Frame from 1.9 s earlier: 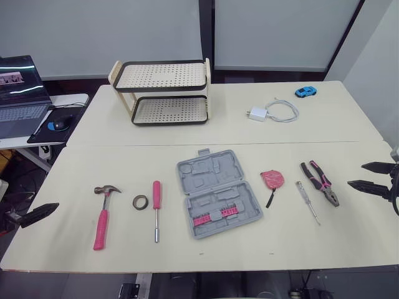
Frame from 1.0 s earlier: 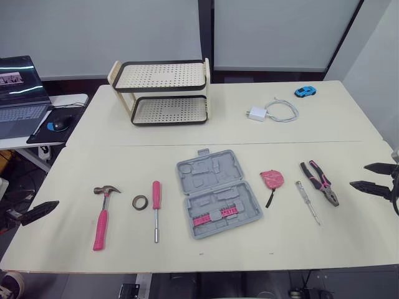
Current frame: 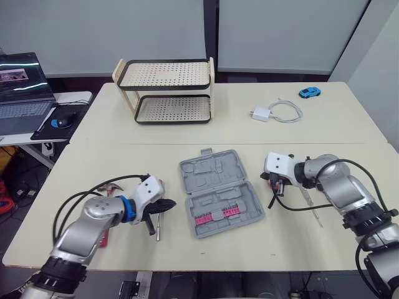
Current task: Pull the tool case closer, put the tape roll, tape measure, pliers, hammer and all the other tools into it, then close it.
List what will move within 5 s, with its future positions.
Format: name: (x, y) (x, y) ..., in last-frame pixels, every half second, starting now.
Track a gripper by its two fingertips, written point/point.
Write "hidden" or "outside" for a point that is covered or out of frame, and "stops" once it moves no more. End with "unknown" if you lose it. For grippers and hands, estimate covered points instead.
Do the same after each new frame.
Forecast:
grey tool case: (218, 193) (220, 193) (222, 194) (224, 200) (229, 211) (233, 218) (236, 225) (237, 232) (237, 238) (238, 242) (238, 242)
left gripper: (175, 201)/(176, 204) (184, 196)/(184, 199) (192, 192)/(191, 195) (194, 195)/(193, 198) (198, 206)/(197, 208) (200, 212)/(200, 215) (203, 219)/(202, 221) (204, 224)/(203, 226) (204, 229)/(203, 231) (198, 226)/(198, 230) (165, 197)/(168, 203)
right gripper: (261, 174)/(260, 177) (253, 177)/(252, 180) (247, 181)/(246, 184) (252, 191)/(251, 194) (258, 204)/(258, 206) (262, 211)/(261, 214) (265, 219)/(265, 221) (267, 225)/(267, 227) (269, 230)/(268, 233) (276, 230)/(275, 234) (307, 208)/(302, 215)

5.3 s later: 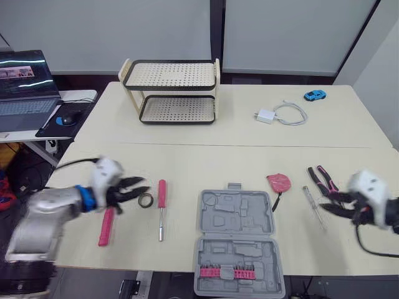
black tape roll: (141, 202) (141, 202) (141, 202) (141, 202) (141, 202) (141, 202) (141, 202) (141, 202) (136, 200) (128, 196) (197, 192)
left gripper: (145, 179)/(150, 188) (104, 181)/(118, 191) (64, 184)/(86, 194) (56, 194)/(80, 205) (84, 197)/(102, 215) (108, 196)/(121, 216) (123, 198)/(133, 214) (139, 200)/(144, 211) (140, 199)/(143, 207) (132, 196)/(134, 201) (200, 193)/(201, 199)
right gripper: (325, 195)/(319, 204) (326, 181)/(315, 196) (328, 167)/(311, 187) (279, 161)/(270, 192) (241, 166)/(239, 203) (236, 170)/(234, 208) (235, 172)/(232, 210) (233, 174)/(230, 212) (234, 178)/(231, 216) (237, 184)/(233, 222) (245, 186)/(237, 220)

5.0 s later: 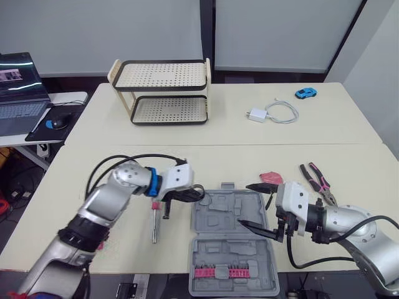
black tape roll: (197, 192) (200, 196) (203, 199) (204, 199) (205, 200) stops
left gripper: (200, 193)/(201, 199) (204, 195)/(205, 201) (207, 198)/(208, 203) (208, 198)/(209, 204) (208, 197)/(208, 204) (207, 194)/(205, 201) (209, 193)/(208, 200) (210, 193)/(211, 199) (212, 194)/(213, 200) (210, 192)/(211, 198) (129, 177)/(140, 195)
right gripper: (245, 186)/(237, 220) (245, 185)/(236, 218) (246, 185)/(235, 216) (246, 184)/(235, 216) (246, 184)/(235, 215) (244, 184)/(234, 215) (245, 184)/(234, 215) (245, 184)/(234, 215) (246, 183)/(235, 214) (250, 181)/(239, 212) (311, 174)/(298, 200)

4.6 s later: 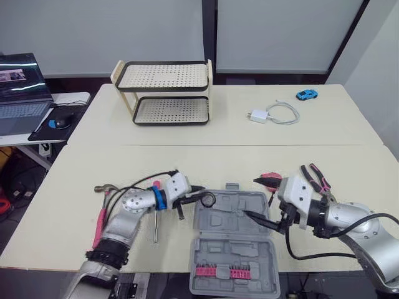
pink tape measure: (272, 181) (272, 181) (272, 181) (272, 181) (272, 181) (272, 181) (272, 181) (274, 186) (284, 214) (289, 237) (289, 241)
left gripper: (206, 188)/(208, 195) (110, 174)/(123, 195) (116, 162)/(130, 184) (122, 149)/(136, 173) (179, 150)/(189, 178) (235, 155)/(240, 187) (236, 162)/(241, 195) (237, 168)/(240, 201) (239, 186)/(239, 221) (240, 194)/(239, 232) (240, 196)/(239, 234)
right gripper: (253, 180)/(242, 211) (326, 172)/(312, 197) (332, 174)/(316, 195) (338, 175)/(320, 193) (312, 183)/(296, 195) (284, 192)/(272, 197) (276, 195)/(272, 197) (278, 199)/(276, 201) (290, 229)/(288, 231) (292, 254)/(290, 256) (291, 253)/(289, 260)

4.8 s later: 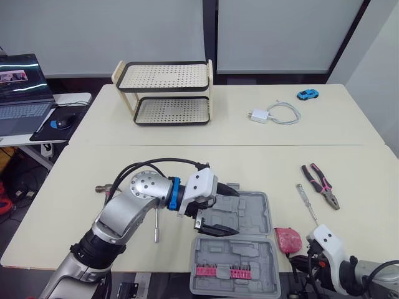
pink tape measure: (289, 241) (289, 241) (289, 241) (289, 241) (289, 240) (293, 234) (297, 228) (279, 214) (265, 206) (261, 208) (259, 207)
left gripper: (240, 195)/(239, 232) (241, 198)/(239, 237) (241, 201)/(238, 242) (242, 204)/(237, 246) (241, 202)/(236, 244) (238, 196)/(236, 238) (235, 190)/(236, 231) (224, 188)/(229, 225) (219, 187)/(226, 222) stops
right gripper: (291, 257)/(289, 260) (290, 246)/(290, 260) (289, 235)/(292, 259) (288, 226)/(292, 258) (286, 223)/(289, 253) (290, 219)/(291, 247) (294, 215)/(294, 240) (276, 203)/(276, 225) (263, 197)/(263, 217) (259, 199)/(260, 219) (257, 198)/(258, 219)

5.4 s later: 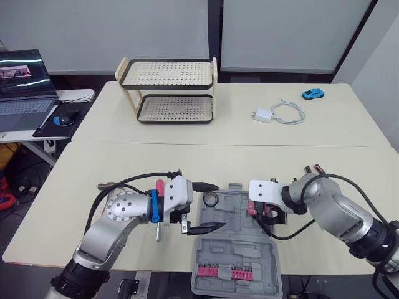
left gripper: (219, 188)/(226, 224) (224, 190)/(229, 226) (226, 187)/(231, 223) (228, 184)/(233, 220) (228, 184)/(233, 220) (227, 186)/(231, 221) (206, 183)/(212, 215) (143, 182)/(155, 206) (60, 195)/(82, 210) (27, 199)/(53, 210) (53, 175)/(77, 187)
right gripper: (256, 196)/(257, 221) (253, 186)/(251, 215) (255, 190)/(252, 212) (257, 195)/(254, 208) (256, 197)/(252, 208) (254, 198)/(251, 208) (262, 192)/(257, 204) (301, 183)/(290, 199) (368, 185)/(348, 199) (392, 184)/(368, 197) (387, 188)/(362, 201)

